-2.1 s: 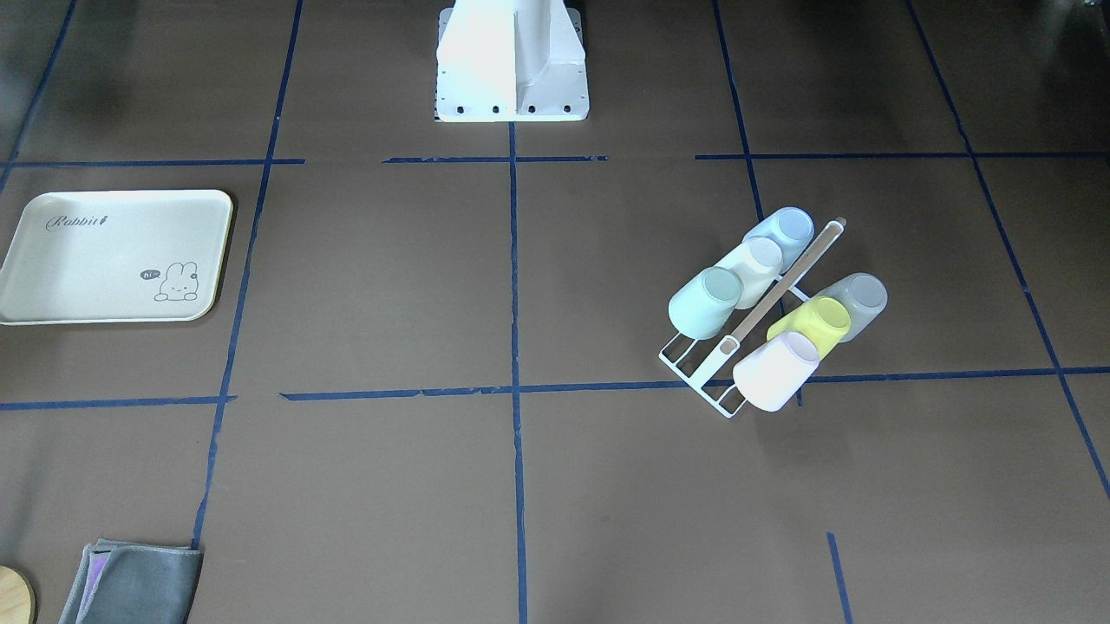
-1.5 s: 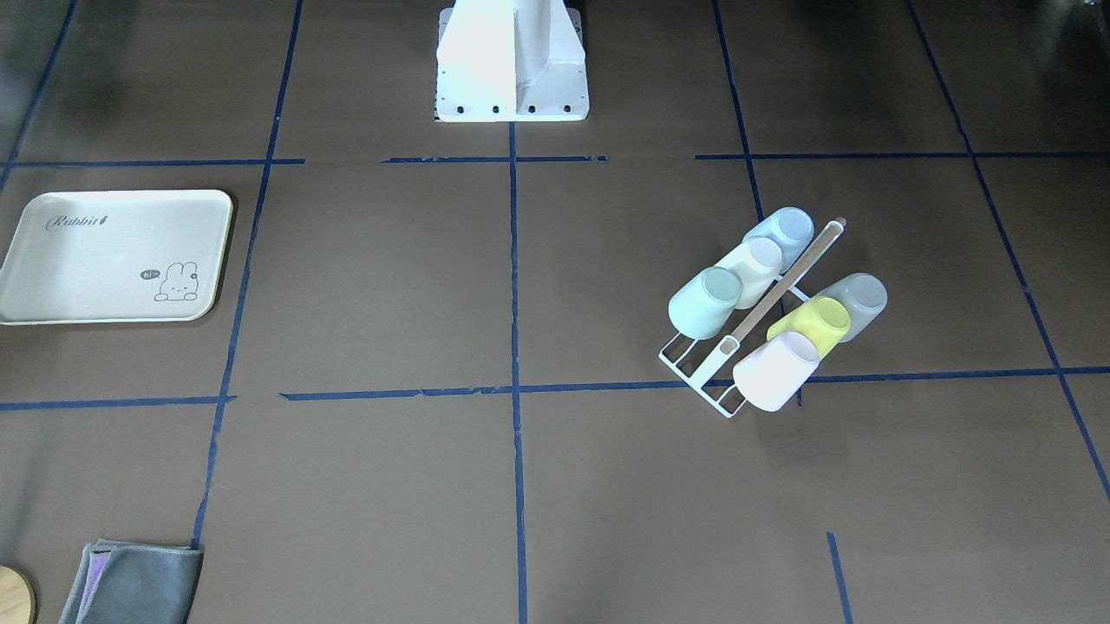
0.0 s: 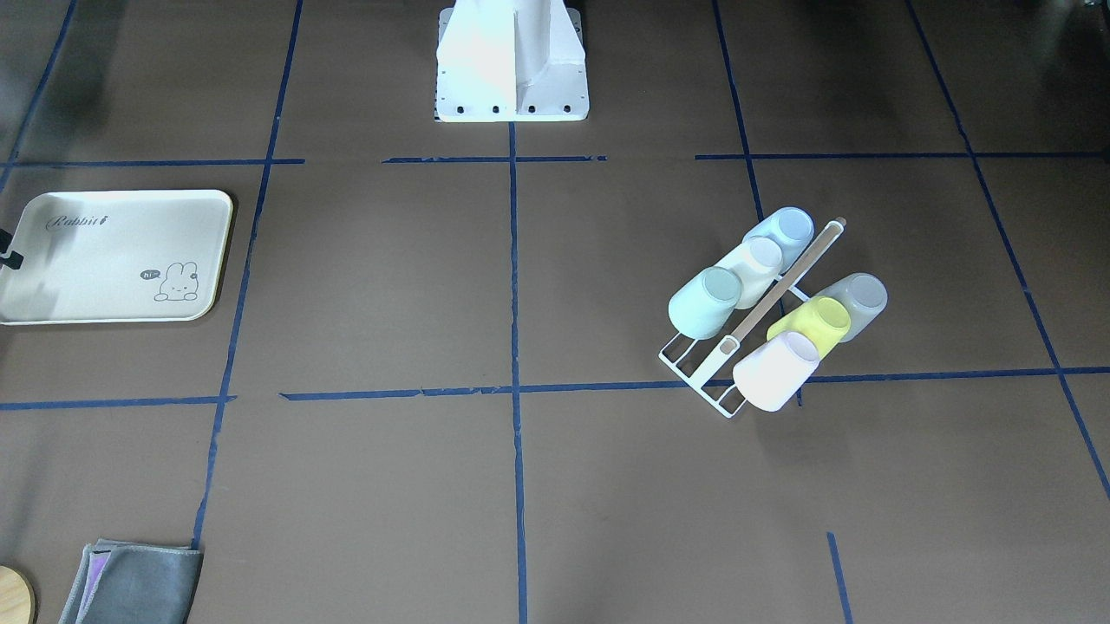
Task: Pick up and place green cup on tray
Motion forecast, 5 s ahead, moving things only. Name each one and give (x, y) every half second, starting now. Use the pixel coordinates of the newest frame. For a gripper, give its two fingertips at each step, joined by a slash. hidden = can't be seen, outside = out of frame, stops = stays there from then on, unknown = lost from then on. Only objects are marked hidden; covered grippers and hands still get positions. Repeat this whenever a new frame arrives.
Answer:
white rabbit tray: (116, 257) (116, 257) (116, 257) (127, 257) (148, 258) (169, 260) (254, 260) (366, 259) (478, 258) (500, 256) (507, 256)
robot's right gripper: (14, 264)/outside (24, 264)/outside (25, 263)/outside (22, 262)/outside (12, 260)/(10, 261) (45, 259)/(43, 259) (164, 269)/(162, 269) (306, 268)/(303, 268) (380, 258)/(378, 258) (401, 253)/(399, 253) (407, 253)/(403, 254)

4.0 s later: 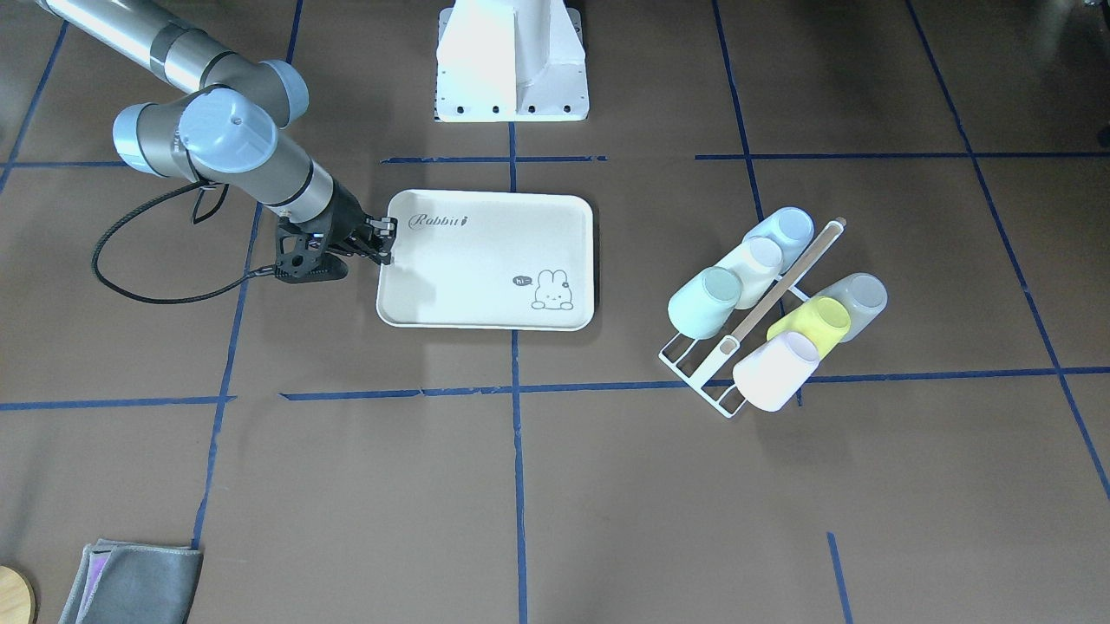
white rabbit tray: (487, 258) (501, 256) (507, 256) stops
robot's left gripper: outside/(1104, 139) outside/(1103, 139) outside/(1103, 140) outside/(1096, 132) outside/(1041, 110) (983, 137)/(910, 104) (825, 163)/(760, 121) (744, 201)/(690, 162) (698, 231)/(669, 200) (661, 274)/(674, 242) (633, 287)/(664, 250)
robot's right gripper: (383, 258)/(380, 258) (402, 253)/(400, 253) (408, 253)/(403, 254) (424, 249)/(386, 254) (387, 256)/(332, 260) (335, 270)/(279, 272) (259, 278)/(200, 281) (200, 274)/(139, 276) (145, 267)/(82, 270) (119, 262)/(56, 264) (111, 259)/(48, 261)

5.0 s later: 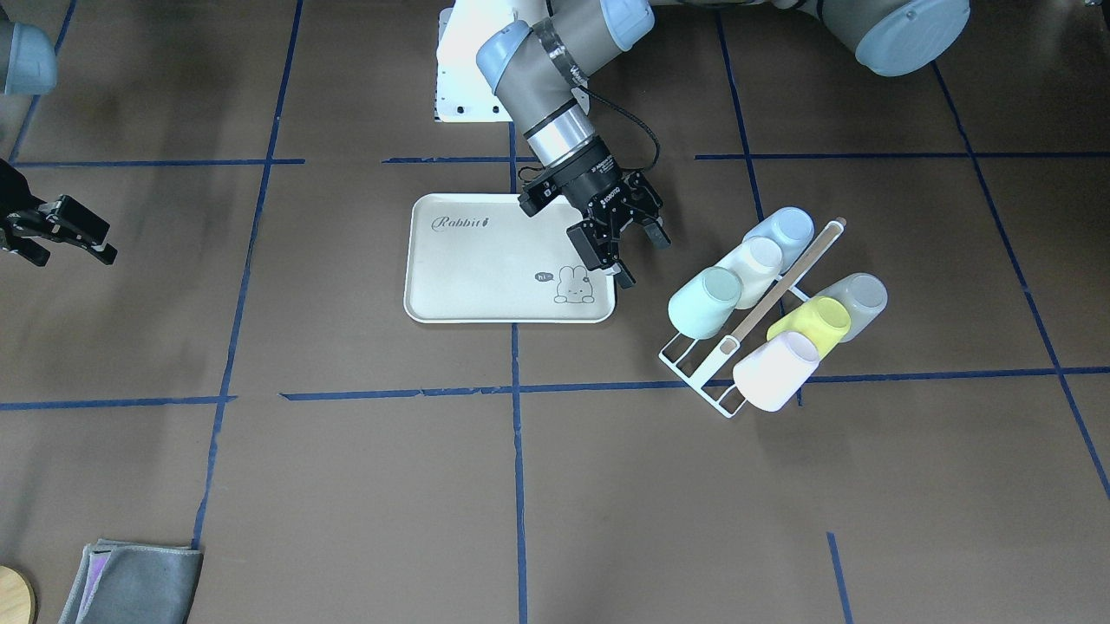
green cup: (704, 302) (704, 302) (704, 302) (705, 303) (706, 303) (706, 302) (706, 301) (706, 300) (707, 300) (713, 292) (715, 269)
robot's left gripper: (633, 287)/(665, 250) (649, 300)/(684, 262) (654, 311)/(692, 275) (661, 317)/(700, 281) (668, 320)/(708, 284) (678, 321)/(718, 285) (686, 322)/(725, 287) (693, 324)/(732, 288) (691, 325)/(728, 293) (696, 318)/(724, 295) (712, 288)/(738, 268)

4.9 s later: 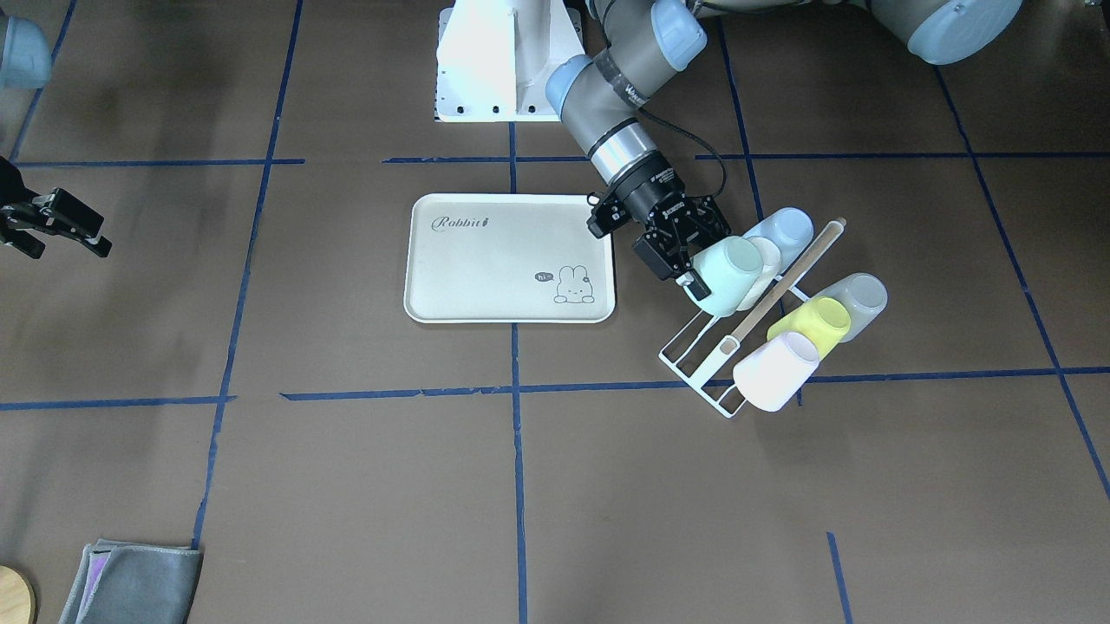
green cup: (723, 276) (690, 247) (656, 220) (583, 224) (533, 227) (521, 226) (510, 226) (504, 228) (501, 231) stops
robot's left gripper: (709, 297)/(736, 276) (705, 253)/(728, 240) (651, 233)/(639, 229) (584, 241)/(548, 231) (546, 245)/(505, 227) (536, 249)/(495, 229) (528, 245)/(489, 224) (517, 248)/(479, 229) (515, 250)/(478, 231) stops

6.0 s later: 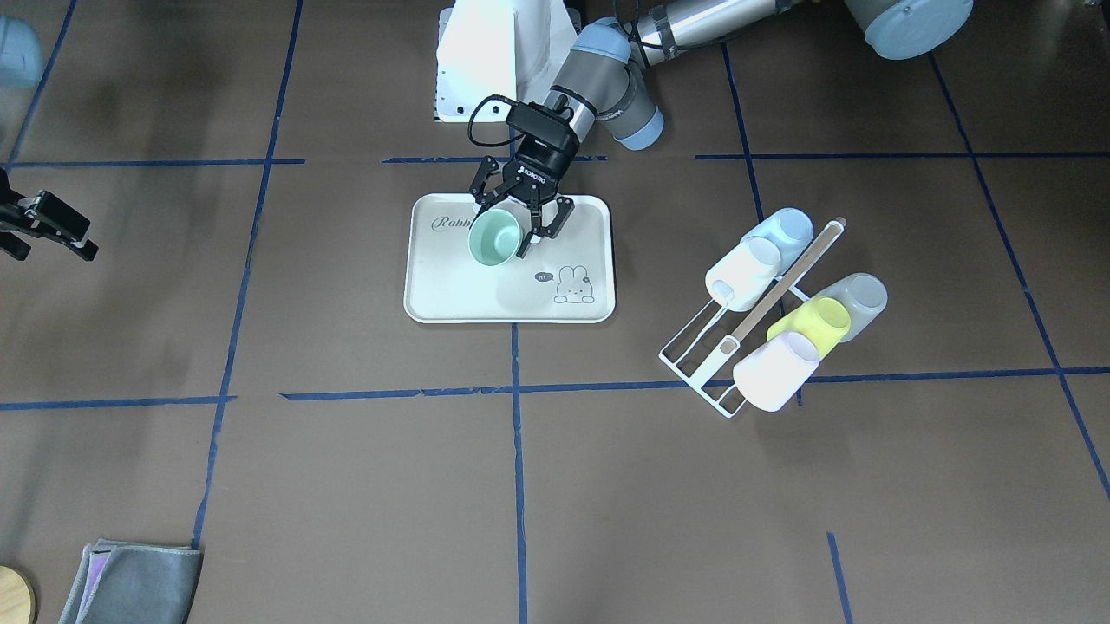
green cup: (496, 236) (492, 246) (488, 256) stops
robot's left gripper: (515, 258)/(473, 235) (516, 258)/(473, 235) (519, 257)/(471, 231) (507, 237)/(453, 205) (552, 229)/(488, 199) (675, 297)/(602, 271) (905, 348)/(820, 319) outside/(1062, 293) outside outside outside
robot's right gripper: (92, 255)/(28, 256) (92, 255)/(29, 255) (92, 255)/(29, 256) (92, 255)/(29, 256) (74, 258)/(9, 258) (23, 257)/outside outside outside outside outside outside

